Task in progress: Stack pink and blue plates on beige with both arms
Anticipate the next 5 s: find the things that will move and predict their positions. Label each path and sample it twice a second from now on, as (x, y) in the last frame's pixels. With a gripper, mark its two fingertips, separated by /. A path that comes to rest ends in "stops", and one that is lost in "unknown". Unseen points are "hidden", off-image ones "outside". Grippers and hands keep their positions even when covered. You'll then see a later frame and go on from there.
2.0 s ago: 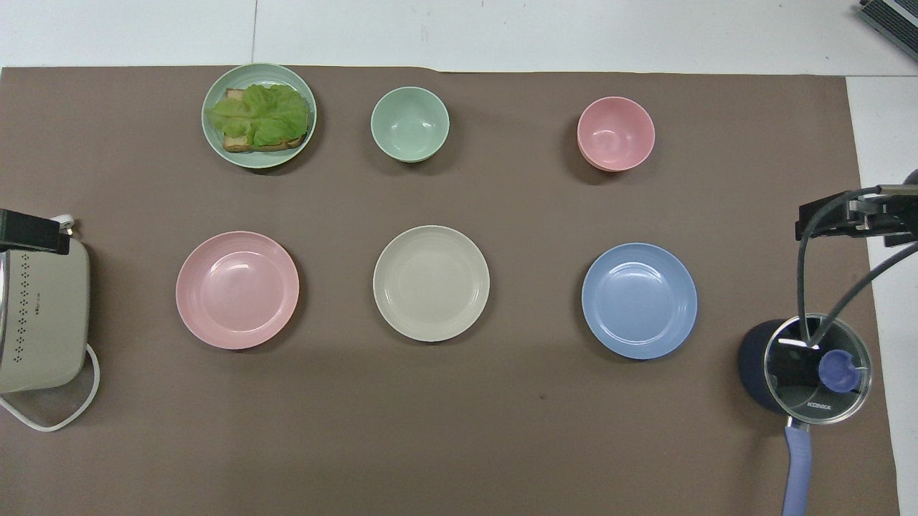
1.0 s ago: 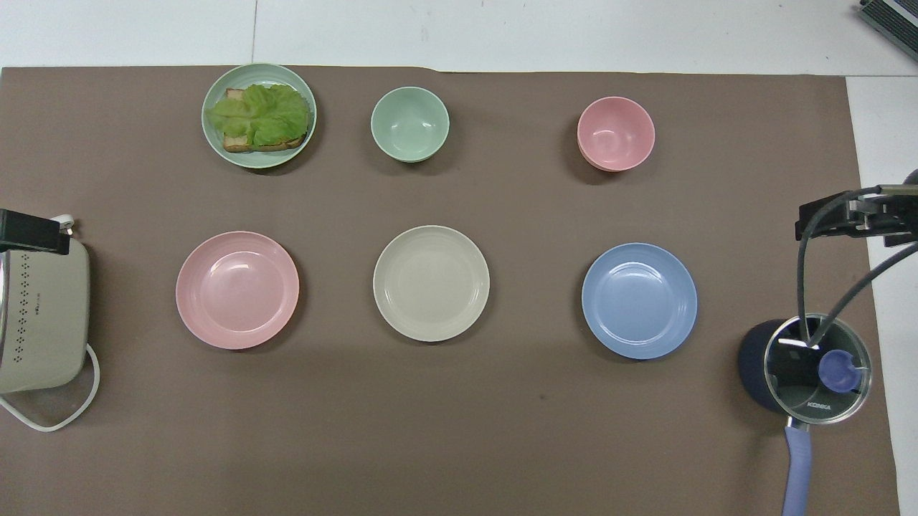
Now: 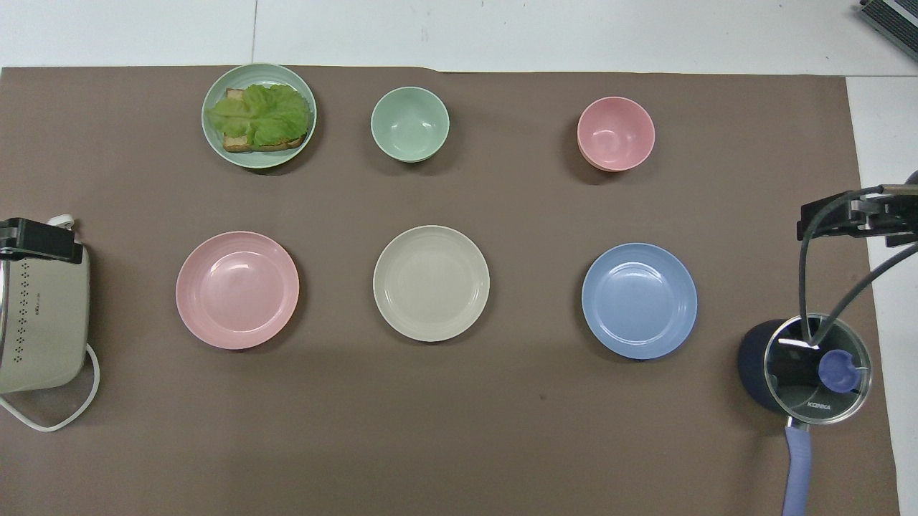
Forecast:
pink plate: (238, 290) (238, 290) (238, 290) (238, 290) (238, 290) (240, 292) (242, 298) (291, 301) (385, 305) (430, 301) (435, 293)
robot's left gripper: (73, 254)/outside (134, 262)/(66, 265) (172, 268)/(116, 272) (196, 281)/(144, 284) (198, 289)/(157, 291) (184, 291)/(181, 291) (173, 297)/(170, 297) (223, 286)/(220, 286) (325, 290)/(322, 289) (377, 287)/(375, 286) (378, 280)/(376, 279)

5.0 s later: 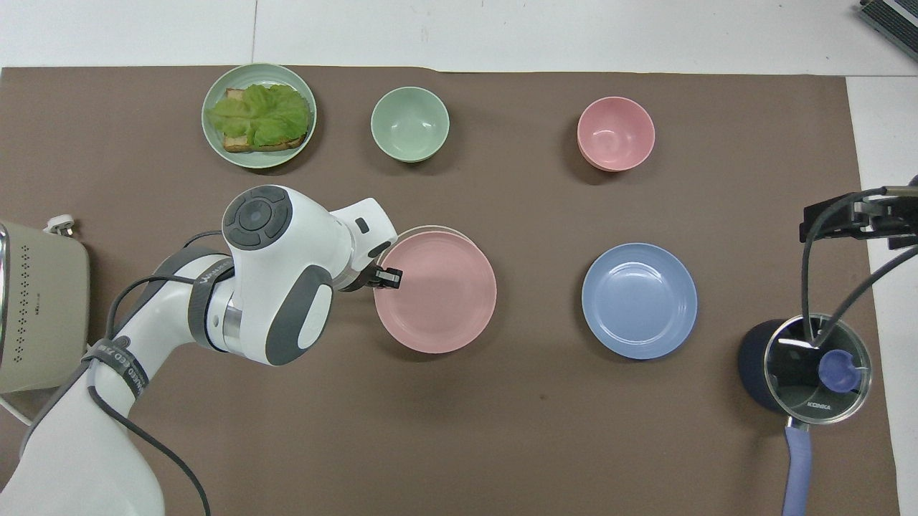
robot's left gripper: (378, 279)/(376, 279) (383, 279)/(371, 277) (391, 275)/(342, 267) (272, 230)/(220, 233) (166, 214)/(103, 221) (119, 223)/(46, 230) stops
robot's right gripper: (890, 239)/(807, 233) (890, 239)/(807, 233) (890, 239)/(807, 233) (890, 239)/(807, 233) (890, 239)/(807, 233) (892, 239)/(808, 233) (893, 239)/(809, 233) (893, 238)/(810, 232) (865, 227)/(787, 222) (803, 241)/(737, 237) (755, 266)/(698, 265)

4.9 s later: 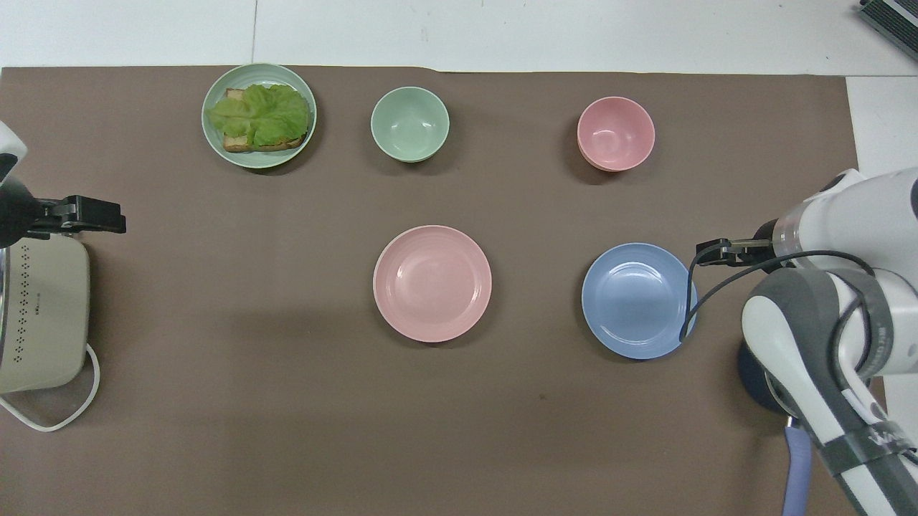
blue plate: (640, 301) (640, 301) (640, 301) (640, 301) (640, 301) (634, 301) (630, 290) (589, 265) (506, 261) (449, 273) (434, 285)
robot's right gripper: (764, 260)/(704, 258) (739, 278)/(685, 278) (729, 289)/(679, 289) (721, 296)/(677, 295) (706, 300)/(673, 300) (688, 299)/(685, 299) (688, 289)/(686, 289) (650, 268)/(647, 268) (570, 268)/(567, 268) (513, 281)/(510, 280) (495, 291)/(492, 290)

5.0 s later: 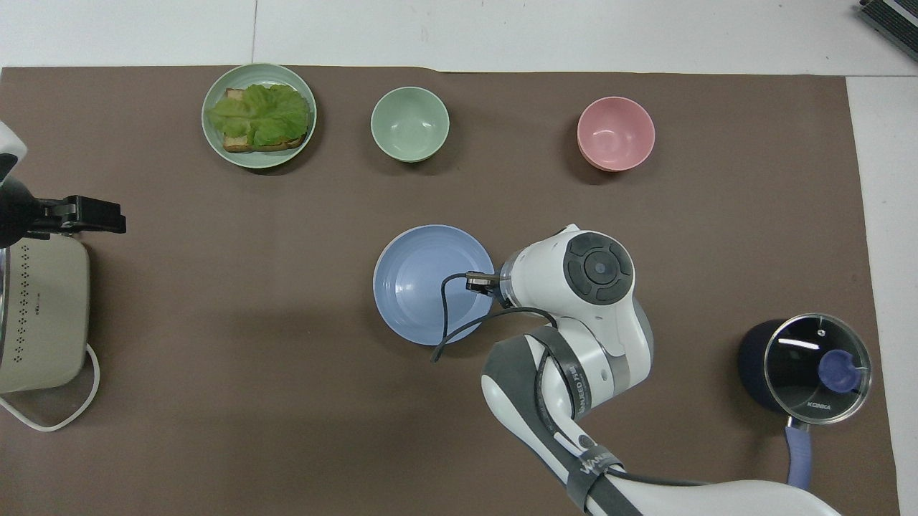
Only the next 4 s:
robot's right gripper: (495, 291)/(492, 290) (497, 291)/(494, 290) (497, 288)/(491, 287) (531, 275)/(484, 266) (667, 257)/(608, 242) (785, 277)/(717, 260) (848, 268)/(771, 253) (873, 252)/(790, 237) (870, 247)/(787, 235)

